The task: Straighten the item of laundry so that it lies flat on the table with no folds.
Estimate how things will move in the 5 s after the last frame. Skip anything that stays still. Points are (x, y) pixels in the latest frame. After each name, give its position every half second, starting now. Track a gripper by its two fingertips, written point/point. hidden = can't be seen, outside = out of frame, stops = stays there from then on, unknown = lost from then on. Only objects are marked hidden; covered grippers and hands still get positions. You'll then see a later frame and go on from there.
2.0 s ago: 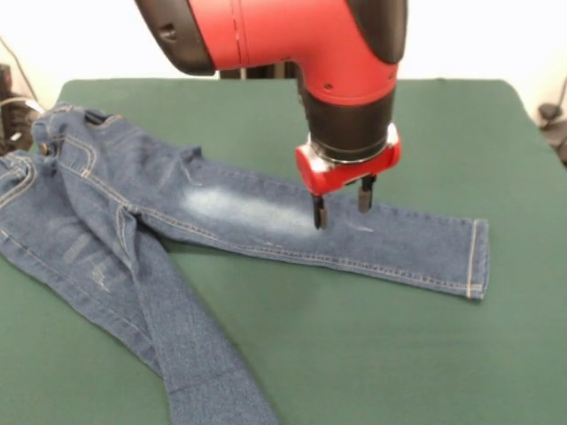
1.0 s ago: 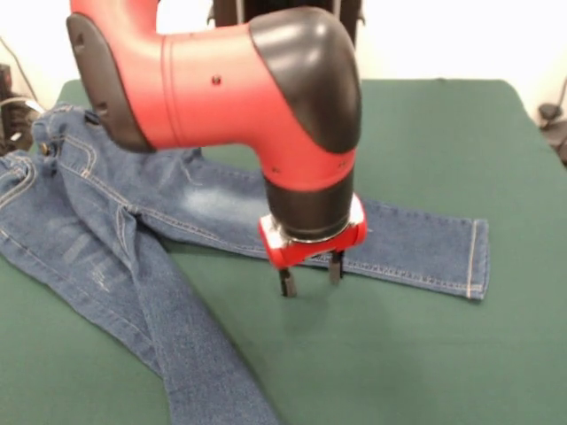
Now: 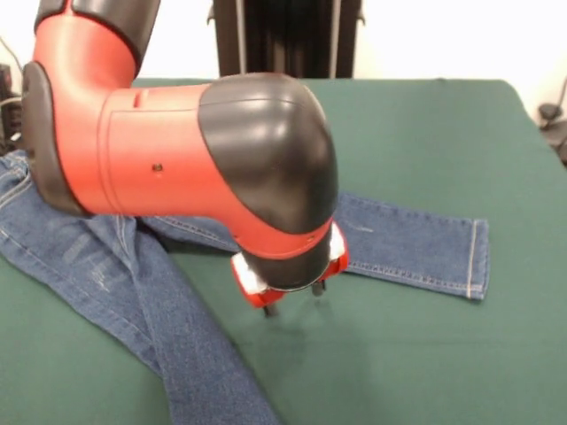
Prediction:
gripper: (316, 293)/(281, 307) (276, 309)/(237, 324) (242, 311)/(197, 324) (218, 321)/(170, 333) (216, 343)/(171, 354) (220, 363)/(178, 374) (215, 383)/(171, 393) (219, 400)/(174, 409) (218, 405)/(173, 415) (218, 406)/(174, 420) (218, 408)/(173, 423)

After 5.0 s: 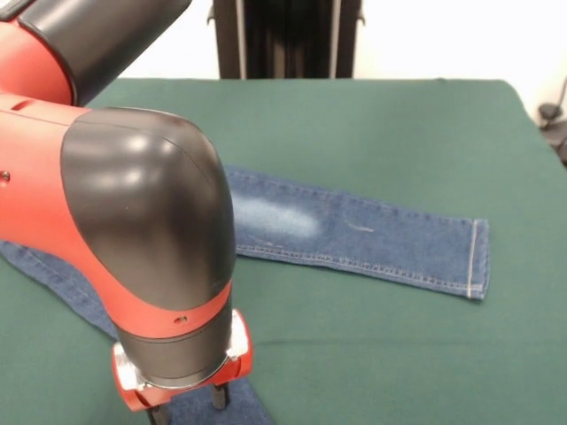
gripper: (218, 408)/(173, 423) (217, 411)/outside (221, 418)/outside (233, 423)/outside (238, 412)/outside (219, 404)/(174, 419) (203, 403)/(159, 420) (188, 402)/(143, 419) (189, 404)/(144, 421) (156, 418)/(156, 418) (156, 419)/(156, 419)

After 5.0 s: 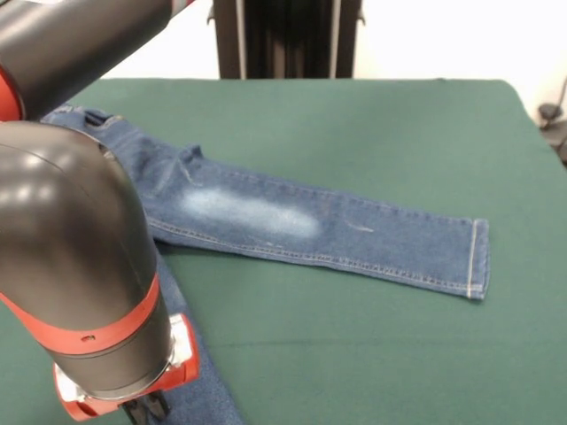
gripper: (156, 419)/(156, 419) (157, 418)/(157, 418) (156, 416)/(156, 416) (157, 411)/(157, 411) (157, 409)/(157, 409) (157, 411)/(157, 411) (157, 409)/(157, 409) (156, 405)/(156, 405) (181, 400)/(181, 400) (191, 392)/(191, 392) (199, 385)/(199, 385)

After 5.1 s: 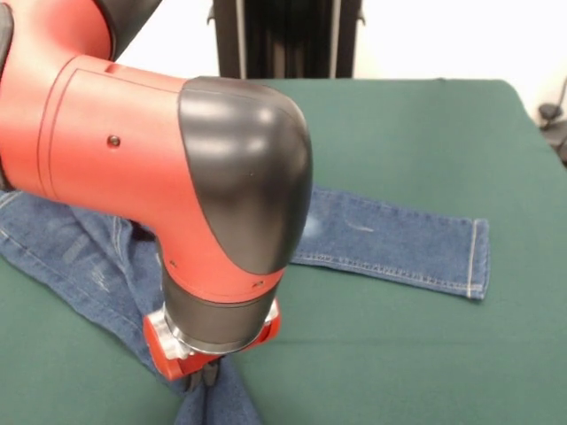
gripper: (202, 384)/(202, 384) (209, 378)/(209, 378) (213, 374)/(213, 374) (215, 368)/(215, 368) (220, 359)/(220, 359) (217, 350)/(217, 350) (211, 349)/(211, 349) (225, 349)/(225, 349) (231, 351)/(231, 351) (235, 347)/(235, 347) (244, 341)/(244, 341)

